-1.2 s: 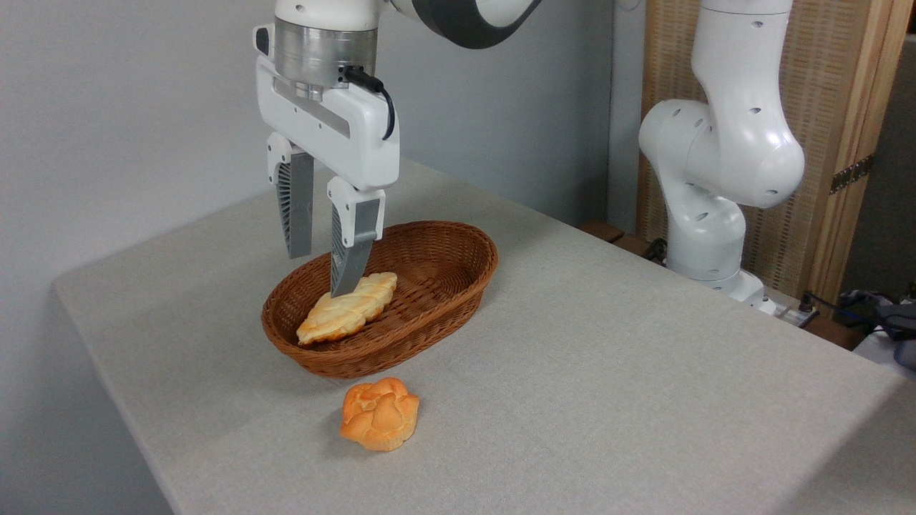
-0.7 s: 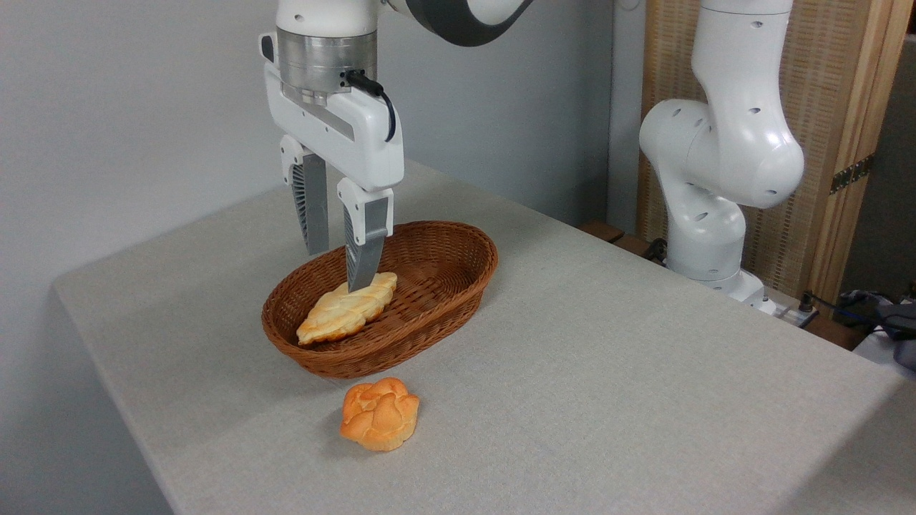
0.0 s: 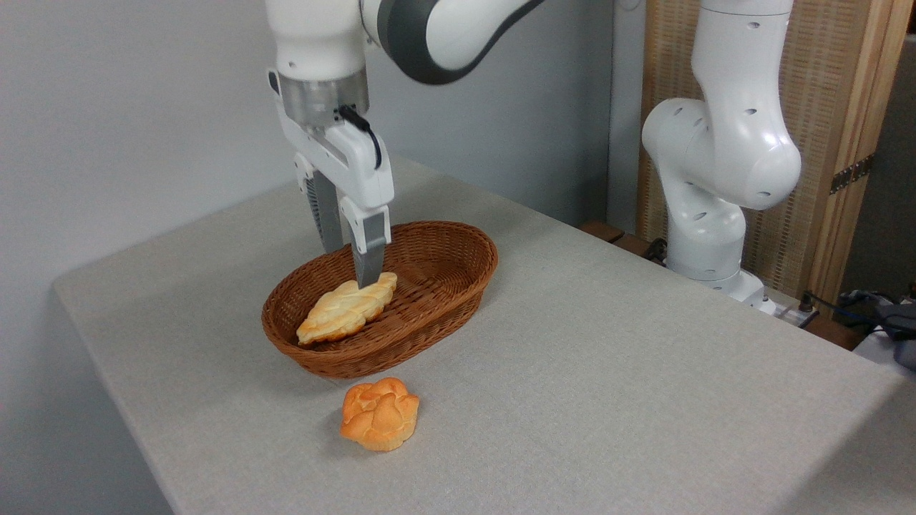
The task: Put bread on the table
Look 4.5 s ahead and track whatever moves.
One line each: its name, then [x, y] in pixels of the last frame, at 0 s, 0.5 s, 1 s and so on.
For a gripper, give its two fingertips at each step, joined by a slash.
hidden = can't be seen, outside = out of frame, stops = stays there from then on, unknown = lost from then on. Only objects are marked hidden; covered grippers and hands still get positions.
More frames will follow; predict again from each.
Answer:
long pale yellow bread: [346, 309] [346, 309] [346, 309] [346, 310] [345, 310] [344, 286] [354, 273] [410, 314] [449, 375] [444, 398]
robot gripper: [334, 253]/[365, 288] [329, 283]/[371, 317] [326, 293]/[368, 325] [330, 298]/[365, 325] [335, 302]/[361, 323] [336, 276]/[360, 296] [346, 262]/[370, 281] [398, 298]/[429, 322] [427, 325]/[469, 360] [418, 319]/[466, 360]

